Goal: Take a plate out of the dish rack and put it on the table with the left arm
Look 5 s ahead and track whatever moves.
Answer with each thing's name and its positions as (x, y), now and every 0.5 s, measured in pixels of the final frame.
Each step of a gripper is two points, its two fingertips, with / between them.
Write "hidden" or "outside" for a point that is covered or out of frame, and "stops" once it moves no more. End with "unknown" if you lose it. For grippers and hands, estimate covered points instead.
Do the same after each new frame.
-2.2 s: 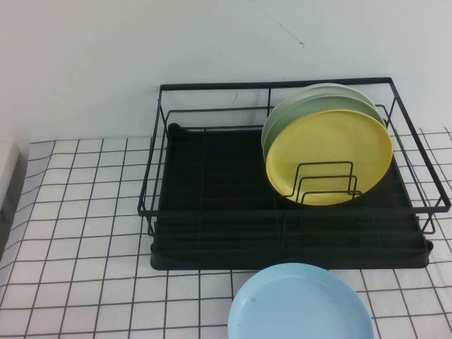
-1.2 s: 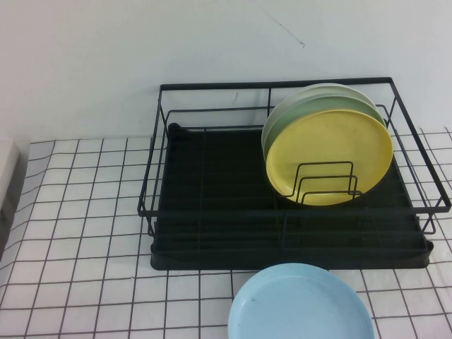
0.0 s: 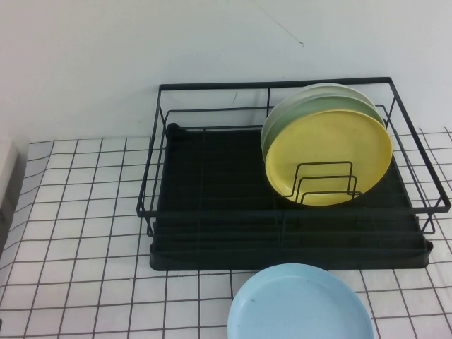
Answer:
yellow plate: (329, 157) (329, 157) (329, 157) (329, 157) (329, 157) (329, 157) (329, 157) (329, 157) (329, 157) (329, 157) (344, 90)
robot's left gripper: outside (29, 286)/(29, 286) (87, 224)/(88, 224) (213, 192)/(213, 192) (260, 149)/(274, 163) (283, 119)/(298, 142) (292, 119)/(306, 141) (294, 124)/(307, 144) (292, 118)/(305, 137) (294, 130)/(297, 134) (300, 60)/(303, 65)

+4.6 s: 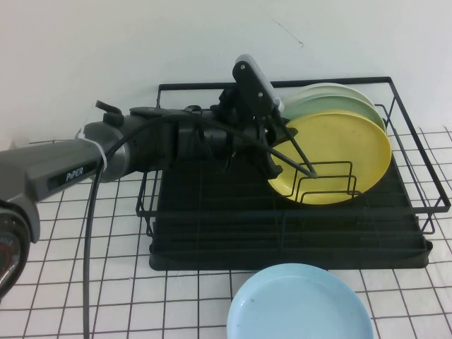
yellow plate: (328, 157) (348, 73) (350, 101) (299, 223) (291, 278) (298, 297) (303, 315) (302, 323) stops
robot's left gripper: (294, 129)/(296, 133) (301, 39)/(305, 44) (285, 54)/(289, 58) (225, 173)/(230, 176) (222, 255)/(226, 257) (240, 278)/(245, 279) (247, 291)/(251, 292) (238, 284)/(254, 289) (232, 279)/(259, 292) (241, 234)/(242, 234) (160, 270)/(160, 271)

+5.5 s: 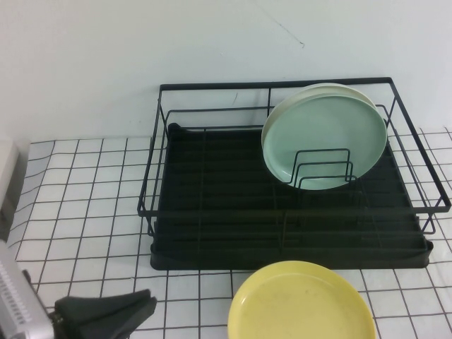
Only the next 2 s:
robot's left gripper: (155, 298)/(155, 298) (15, 303)/(15, 303) outside outside outside

